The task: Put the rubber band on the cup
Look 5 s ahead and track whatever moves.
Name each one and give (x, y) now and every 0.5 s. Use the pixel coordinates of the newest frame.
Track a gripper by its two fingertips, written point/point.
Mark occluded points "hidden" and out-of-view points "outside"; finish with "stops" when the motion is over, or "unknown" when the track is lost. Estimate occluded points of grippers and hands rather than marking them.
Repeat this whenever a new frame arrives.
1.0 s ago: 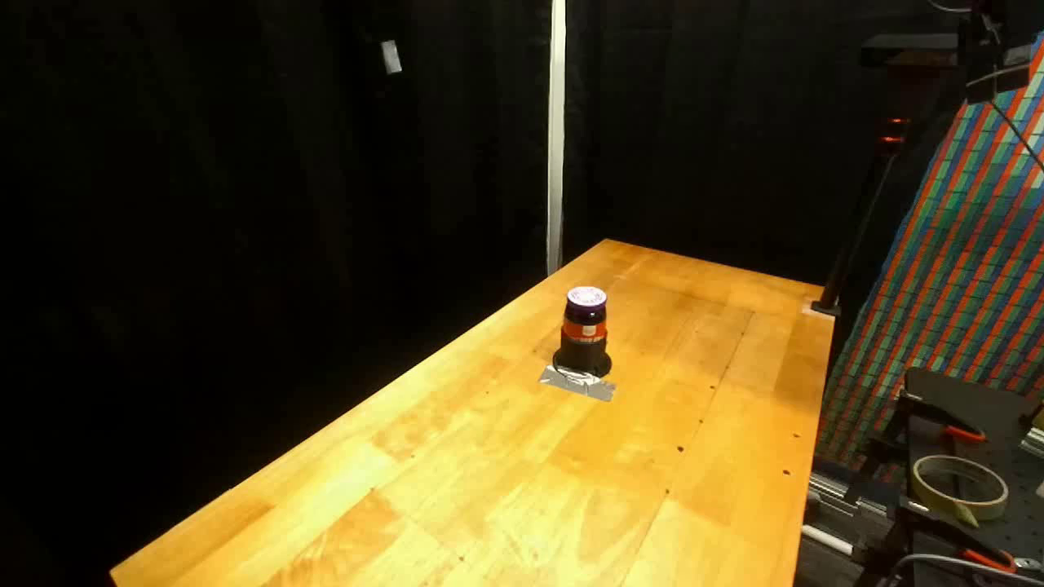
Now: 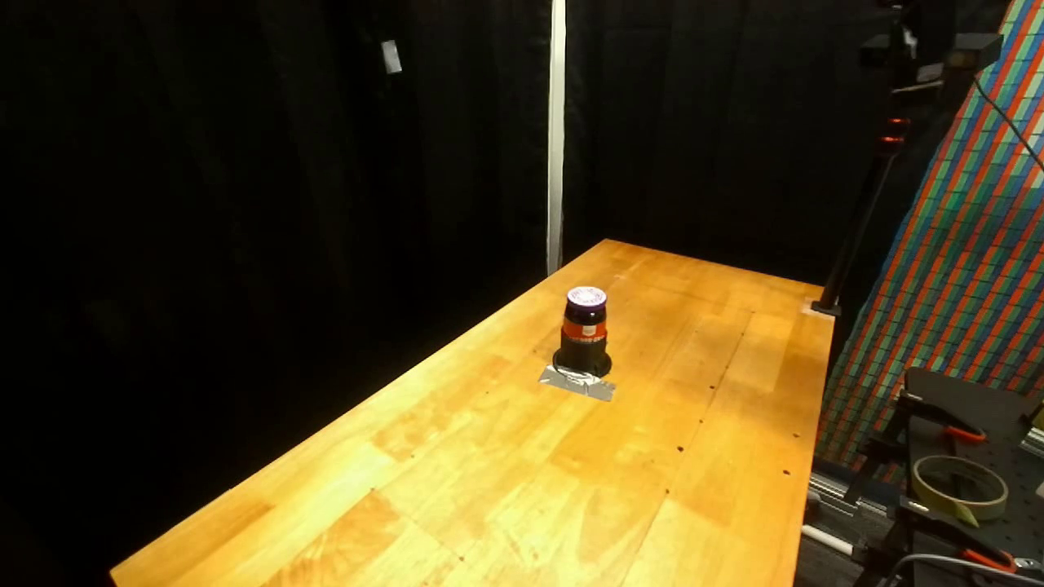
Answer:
rubber band: (917, 86) (732, 157) (649, 214) (606, 248) (583, 271) (577, 291) (573, 299) (578, 304) (587, 304) (596, 305) (596, 308)
gripper: (908, 107)/(927, 104) (735, 163)/(725, 177) (658, 217)/(639, 234) (613, 248)/(591, 263) (592, 270)/(570, 287) (587, 287)/(566, 306) (582, 296)/(560, 314) (589, 303)/(568, 322) (616, 302)/(598, 323) (625, 307)/(608, 328) (626, 317)/(610, 338)

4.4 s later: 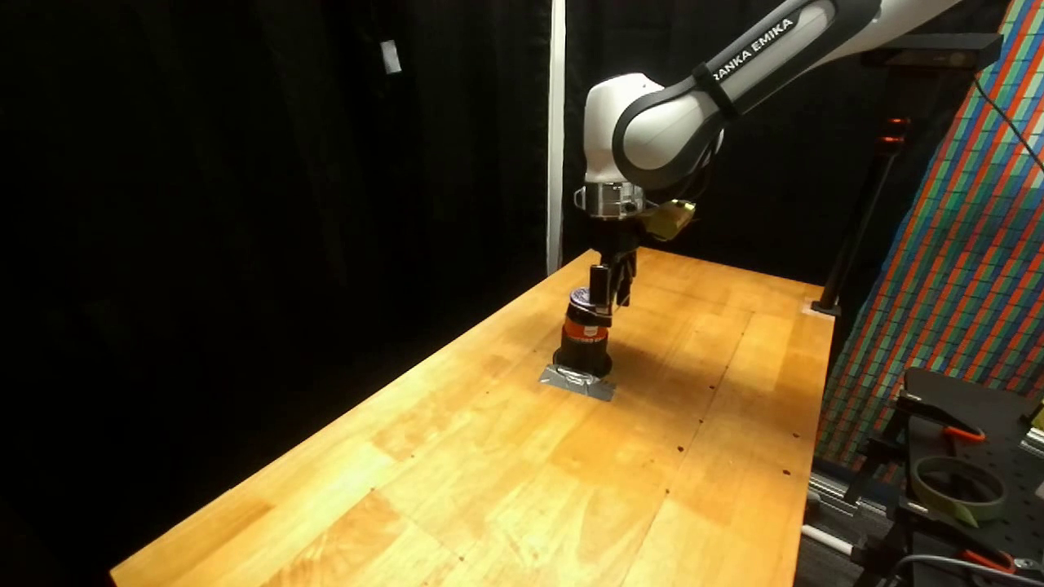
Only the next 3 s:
gripper: (623, 305)/(606, 325) (626, 316)/(610, 337) (627, 322)/(615, 338) (625, 324)/(622, 328) (622, 327)/(620, 328) (615, 311)/(614, 312) (616, 297)/(615, 298)

